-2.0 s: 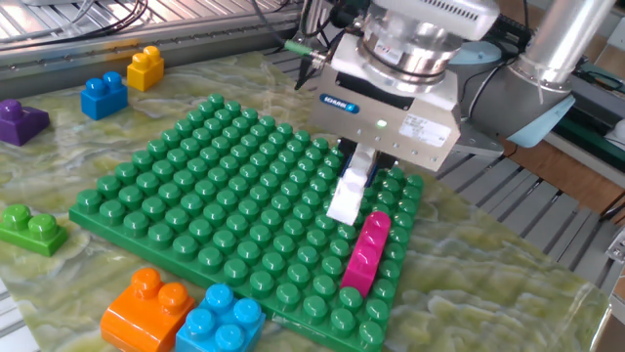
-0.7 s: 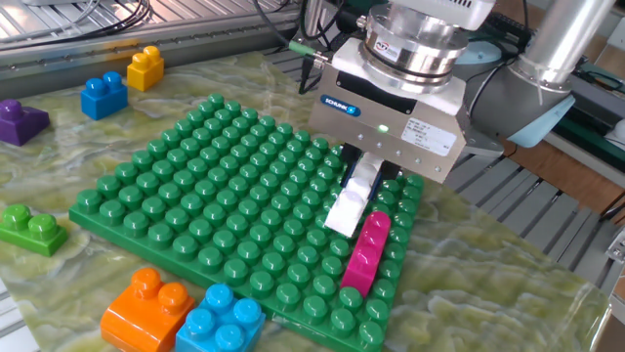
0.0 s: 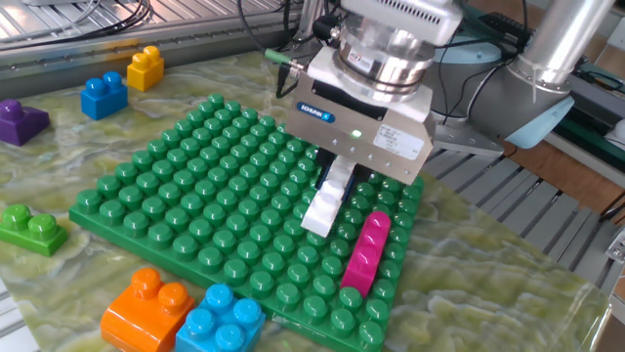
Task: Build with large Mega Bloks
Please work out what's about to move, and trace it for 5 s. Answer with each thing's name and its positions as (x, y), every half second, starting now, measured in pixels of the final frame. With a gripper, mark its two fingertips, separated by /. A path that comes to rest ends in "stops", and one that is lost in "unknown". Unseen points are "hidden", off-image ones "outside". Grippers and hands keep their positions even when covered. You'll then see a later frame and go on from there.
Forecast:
long white block: (328, 197) (324, 198) (325, 201) (326, 204) (326, 206) (327, 207) stops
gripper: (330, 194)/(325, 191) (326, 196)/(321, 194) (325, 198)/(320, 196) (326, 202)/(321, 200) (328, 204)/(323, 202) (328, 204)/(323, 202) (329, 205)/(324, 203) (329, 206)/(324, 204) stops

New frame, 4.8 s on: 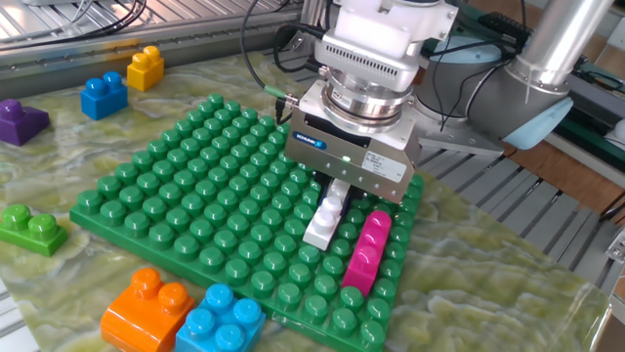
gripper: (331, 210)/(326, 208) (330, 210)/(325, 208) (329, 212)/(324, 210) (331, 212)/(326, 210) (340, 212)/(324, 207) (351, 213)/(311, 200) (361, 208)/(312, 192) (345, 194)/(329, 188) (336, 190)/(325, 186) (330, 200)/(325, 198) (331, 202)/(325, 200)

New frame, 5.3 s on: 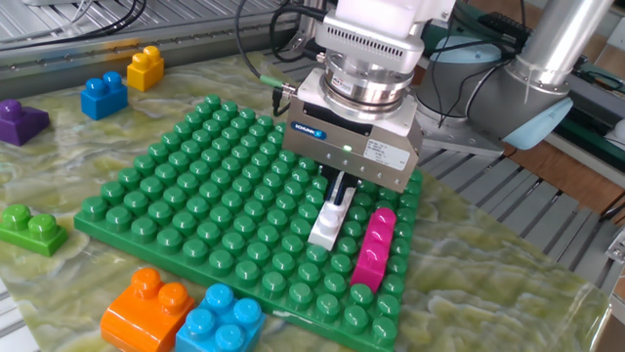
gripper: (331, 203)/(326, 201) (327, 206)/(322, 204) (328, 207)/(323, 205) (331, 206)/(326, 204) (333, 190)/(328, 189) (340, 179)/(334, 177) (329, 217)/(323, 215) (313, 257)/(306, 254) (306, 266)/(300, 263) (296, 284)/(256, 264) (287, 310)/(227, 279)

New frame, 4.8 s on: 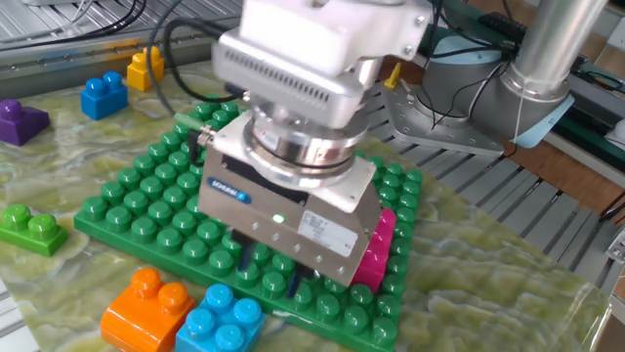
orange rounded block: (146, 313) (146, 313) (146, 313) (146, 313) (145, 313) (144, 312) (137, 310) (128, 308) stops
gripper: (289, 292)/(241, 268) (280, 320)/(219, 288) (265, 338)/(181, 295) (259, 343)/(174, 301) (264, 350)/(179, 309) outside/(185, 311) outside/(180, 314) (261, 350)/(200, 320) (258, 349)/(198, 318) (254, 348)/(194, 318) (247, 350)/(196, 324)

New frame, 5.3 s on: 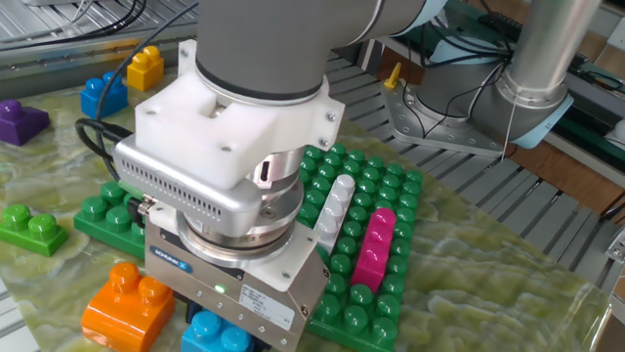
light blue four-stud block: (222, 330) (224, 326) (229, 295) (230, 264) (232, 229) (245, 206) (260, 194) (273, 182) (282, 174) (286, 175) (287, 181)
gripper: (234, 346)/(207, 330) (227, 330)/(221, 327) (233, 311)/(226, 307) (233, 261)/(227, 257) (232, 221)/(225, 218) (248, 207)/(242, 204) (262, 181)/(256, 178) (276, 176)/(270, 174) (282, 176)/(276, 174) (284, 176)/(279, 174) (285, 182)/(280, 180)

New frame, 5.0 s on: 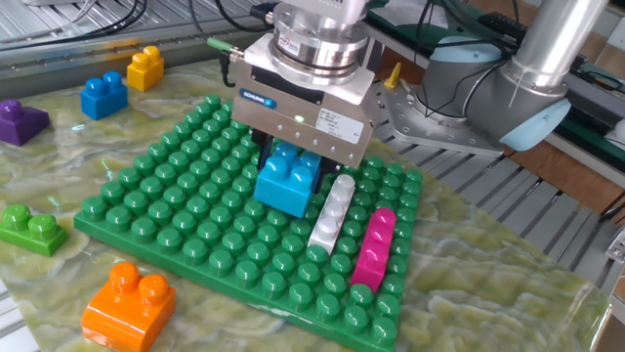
gripper: (285, 182)/(280, 180) (289, 179)/(283, 177) (290, 183)/(285, 180) (287, 185)/(282, 183) (285, 190)/(280, 188) (289, 182)/(284, 180) (294, 179)/(289, 177) (294, 182)/(289, 180) (293, 184)/(288, 182) (297, 183)/(292, 181) (300, 183)/(295, 182)

